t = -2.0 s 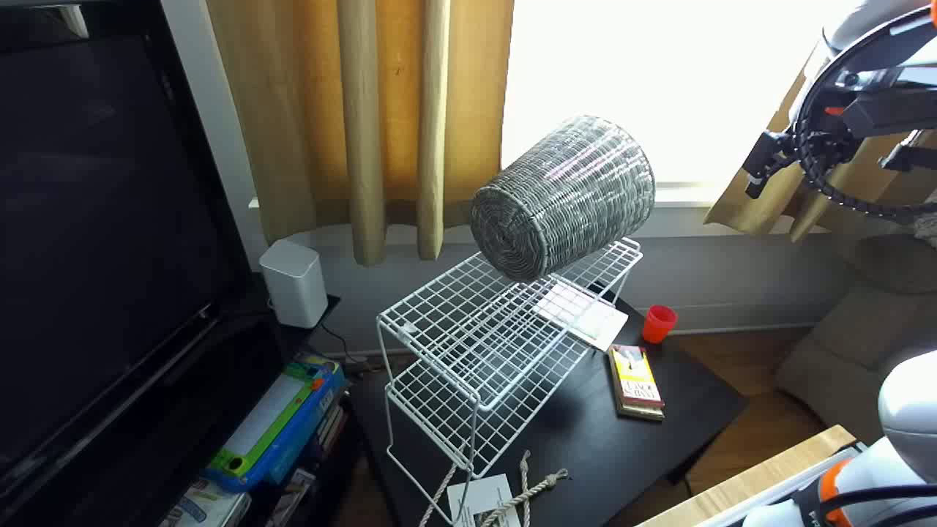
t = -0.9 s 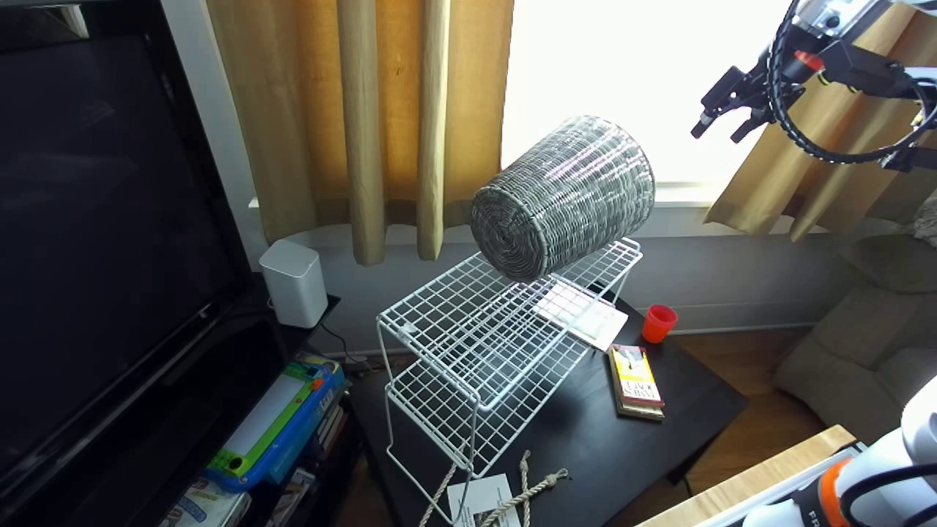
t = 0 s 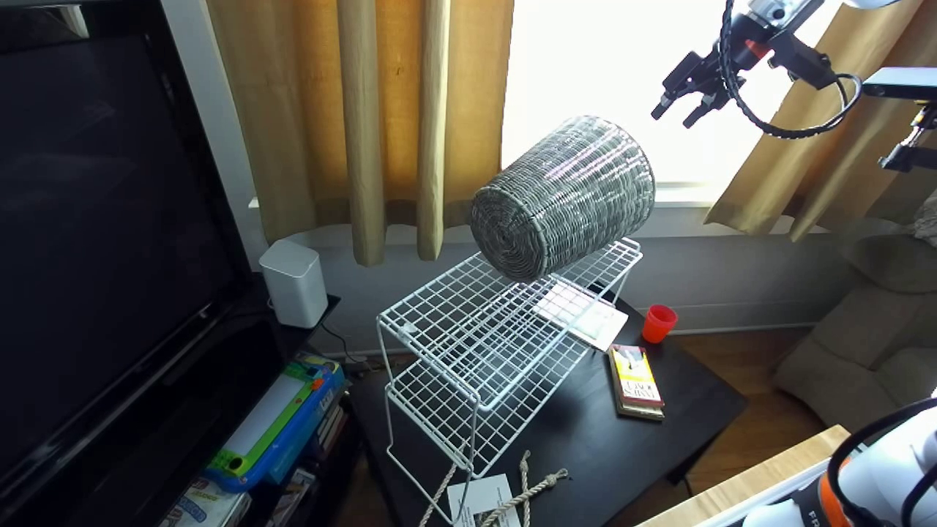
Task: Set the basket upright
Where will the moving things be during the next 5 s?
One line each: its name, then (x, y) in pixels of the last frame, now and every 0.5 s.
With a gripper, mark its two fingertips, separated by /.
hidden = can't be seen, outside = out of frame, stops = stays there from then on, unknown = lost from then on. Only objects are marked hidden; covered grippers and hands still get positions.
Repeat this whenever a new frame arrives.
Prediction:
grey wicker basket: (565, 198) (565, 198) (565, 198) (565, 198) (565, 197) (564, 196) (562, 195) (565, 184) (568, 173) (572, 164) (578, 164)
black robot gripper: (654, 116)/(687, 124) (641, 114)/(662, 133) (630, 121)/(651, 139) (621, 127)/(640, 144) (611, 133)/(629, 149) (605, 134)/(618, 144) (599, 135)/(606, 139) (593, 122)/(600, 125) (586, 110)/(594, 112) (581, 100)/(589, 101) (581, 102)/(589, 102)

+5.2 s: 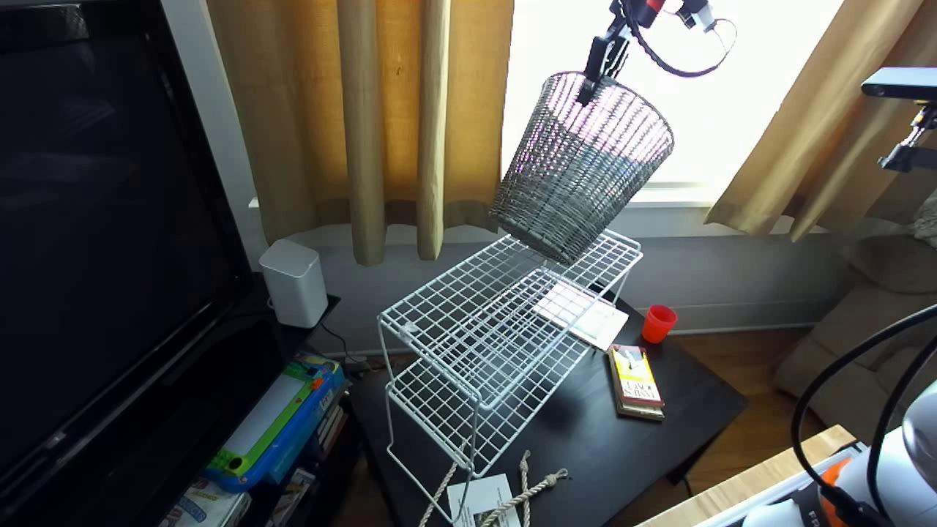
grey wicker basket: (580, 164) (580, 163) (589, 161) (590, 164) (590, 167) (591, 171) (594, 180) (593, 188) (591, 190) (589, 192) (585, 195)
black robot gripper: (581, 102)/(589, 102) (580, 104)/(587, 102) (584, 108)/(591, 105) (580, 113)/(587, 110) (576, 119)/(582, 115) (576, 125)/(581, 121) (591, 137)/(595, 131) (597, 143)/(602, 135) (597, 139)/(606, 132) (593, 131)/(607, 124) (589, 111)/(608, 101)

